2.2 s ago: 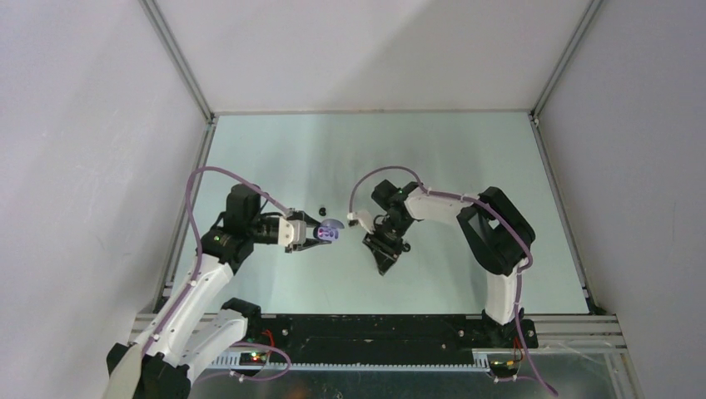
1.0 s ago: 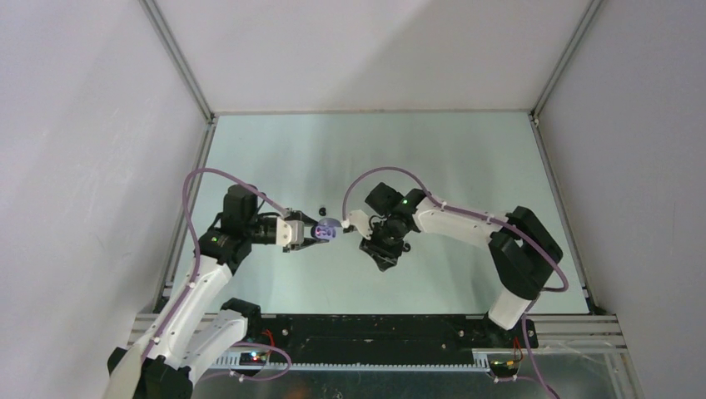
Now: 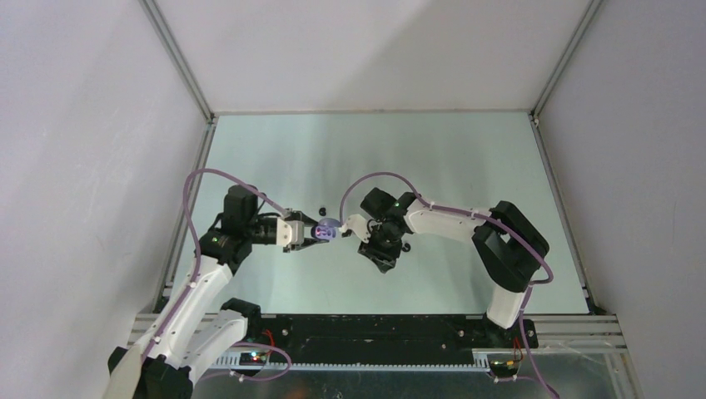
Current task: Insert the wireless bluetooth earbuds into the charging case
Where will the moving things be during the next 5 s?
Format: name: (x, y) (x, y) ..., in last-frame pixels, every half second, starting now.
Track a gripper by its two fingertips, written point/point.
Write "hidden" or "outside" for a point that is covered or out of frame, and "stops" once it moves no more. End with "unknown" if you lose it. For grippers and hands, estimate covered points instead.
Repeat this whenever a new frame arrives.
robot's right gripper: (382, 271)/(385, 262) (381, 267)/(384, 258) (380, 263)/(382, 254) (382, 263)/(384, 254) (384, 263)/(385, 254) (379, 258)/(380, 250) (378, 253)/(379, 246) (391, 250)/(391, 241) (401, 257)/(400, 248) (387, 267)/(383, 259) (386, 261)/(383, 253)

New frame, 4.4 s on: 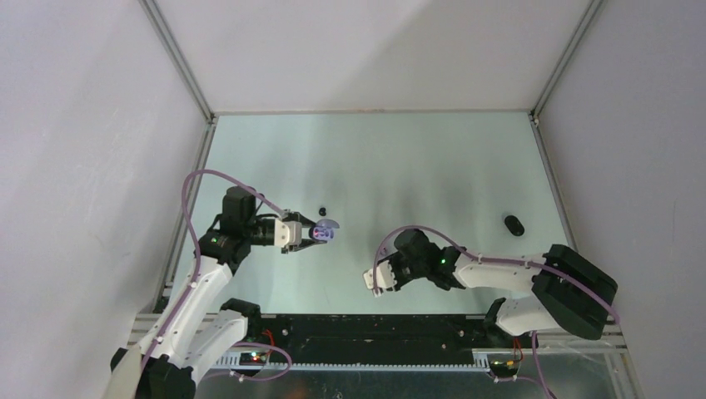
robot's right gripper: (389, 270)/(386, 261) (386, 261)/(383, 253) (385, 260)/(382, 252) (386, 258)/(383, 251) (390, 258)/(388, 252) (386, 257)/(384, 250) (382, 254)/(380, 250) (375, 256)/(374, 254) (373, 252)/(372, 248) (374, 243)/(374, 239) (374, 242)/(373, 238)

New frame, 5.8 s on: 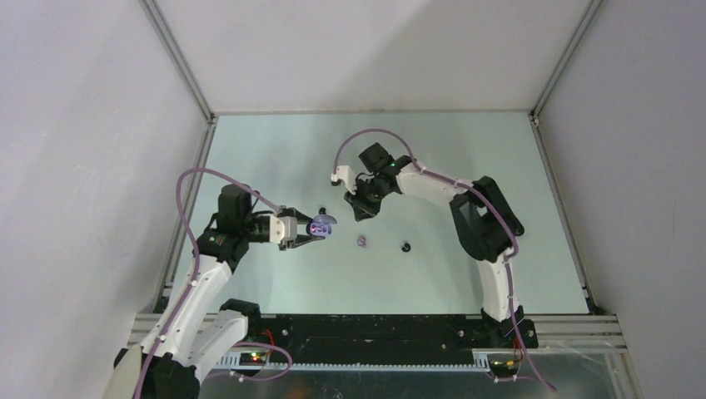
purple earbud: (361, 240) (361, 243) (362, 246) (360, 249) (358, 249) (356, 249) (356, 249) (356, 250) stops
robot's right gripper: (356, 219)/(357, 217) (362, 236)/(362, 235) (364, 240)/(365, 239) (366, 256)/(366, 254) (361, 260)/(361, 259) (365, 229)/(365, 226) (358, 246)/(359, 243) (358, 246)/(359, 243) (358, 251)/(358, 248) stops

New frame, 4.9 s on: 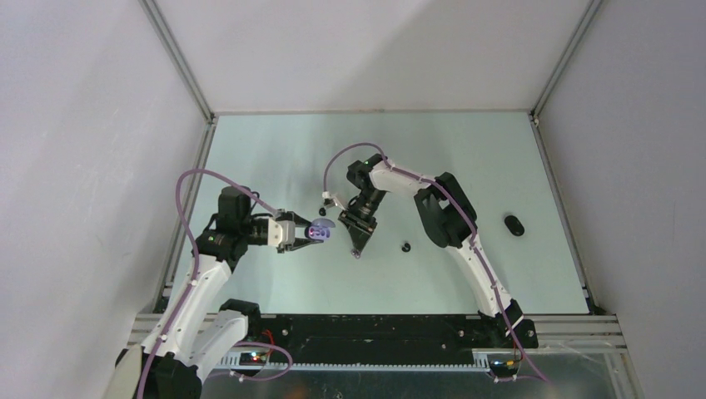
purple earbud: (355, 252) (346, 257) (342, 260) (341, 260) hidden hidden (355, 229) stops
robot's right gripper: (358, 253)/(359, 251) (357, 253)/(358, 252) (360, 262)/(361, 261) (344, 275)/(345, 274) (340, 269)/(341, 267) (359, 237)/(361, 234) (366, 229)/(368, 226) (358, 237)/(360, 236) (357, 221)/(359, 219) (355, 212)/(358, 210) (382, 178)/(403, 164)

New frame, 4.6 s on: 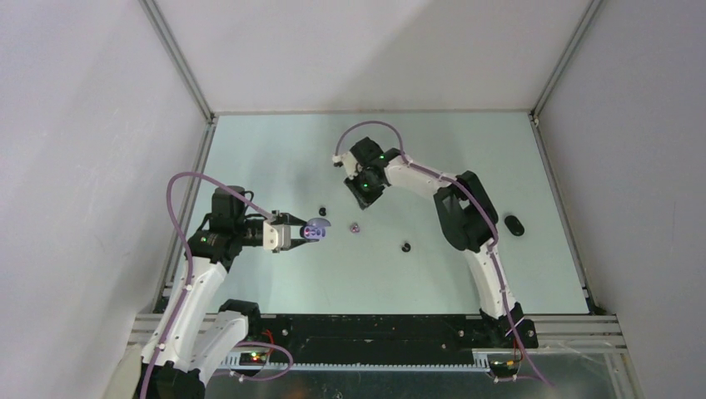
robot's right gripper: (362, 207)/(365, 204) (383, 179)/(404, 166) (358, 236)/(372, 212) (361, 238)/(375, 214) (358, 231)/(372, 207) (368, 222)/(383, 200) (365, 211)/(370, 209) (362, 223)/(367, 222) (361, 223)/(366, 223) (357, 225)/(362, 224) (355, 226)/(359, 225)

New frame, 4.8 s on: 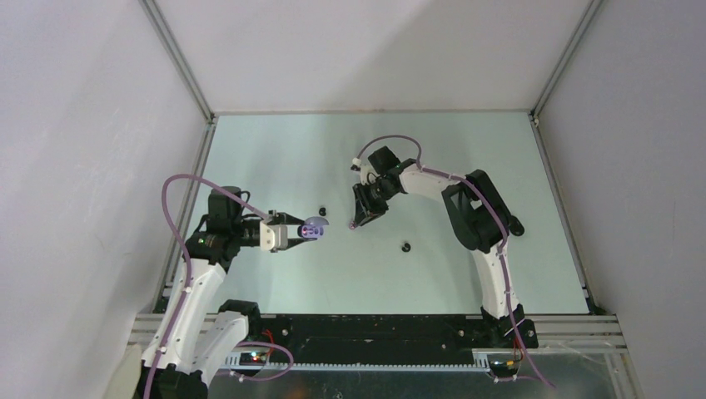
purple earbud: (352, 225) (352, 225) (352, 225) hidden (361, 223) (365, 220) (373, 214) (370, 210) stops
robot's right gripper: (355, 226)/(360, 225) (354, 225)/(358, 225) (357, 219)/(366, 216) (346, 234)/(358, 223) (356, 224)/(368, 212) (365, 220)/(377, 208) (374, 218)/(387, 208) (381, 205)/(388, 204) (376, 209)/(382, 209) (374, 211)/(377, 211) (372, 211)/(376, 211)

